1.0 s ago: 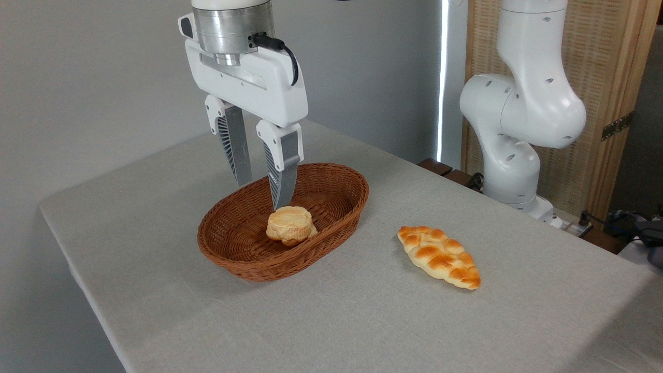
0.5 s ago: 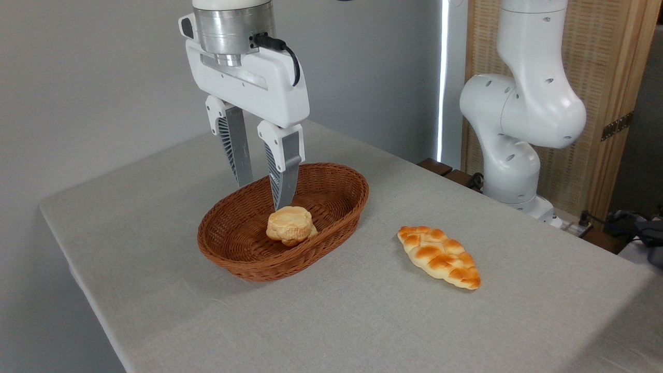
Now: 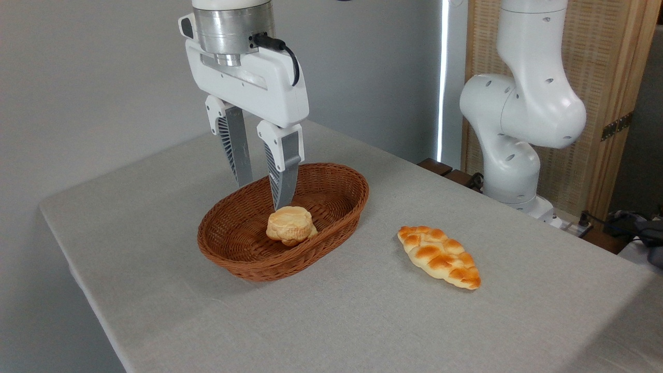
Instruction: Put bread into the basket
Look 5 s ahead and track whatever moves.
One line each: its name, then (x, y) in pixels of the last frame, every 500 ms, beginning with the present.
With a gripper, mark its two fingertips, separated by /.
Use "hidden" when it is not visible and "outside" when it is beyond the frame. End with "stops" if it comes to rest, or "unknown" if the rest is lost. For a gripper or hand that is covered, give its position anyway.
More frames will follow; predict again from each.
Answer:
robot gripper: (281, 211)/(245, 187) (292, 202)/(263, 178) (303, 193)/(282, 169) (330, 208)/(328, 177) (362, 221)/(378, 187) (385, 231)/(410, 198) (400, 242)/(430, 209) (412, 252)/(445, 220) (421, 261)/(453, 228) (423, 263)/(454, 232) (425, 267)/(455, 237)

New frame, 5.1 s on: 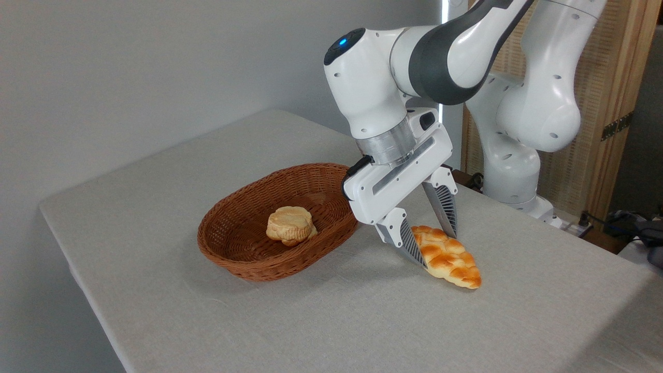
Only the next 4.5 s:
golden braided bread loaf: (441, 256) (441, 256) (440, 255) (407, 241) (335, 205) (320, 203) (305, 201) (290, 199) (292, 211) (294, 223)
robot gripper: (426, 267)/(455, 238) (428, 266)/(453, 238) (429, 263)/(450, 240) (398, 246)/(415, 224) (336, 213)/(337, 195) (324, 212)/(320, 194) (313, 211)/(304, 193) (301, 209)/(287, 193) (304, 201)/(280, 180) (306, 193)/(272, 167)

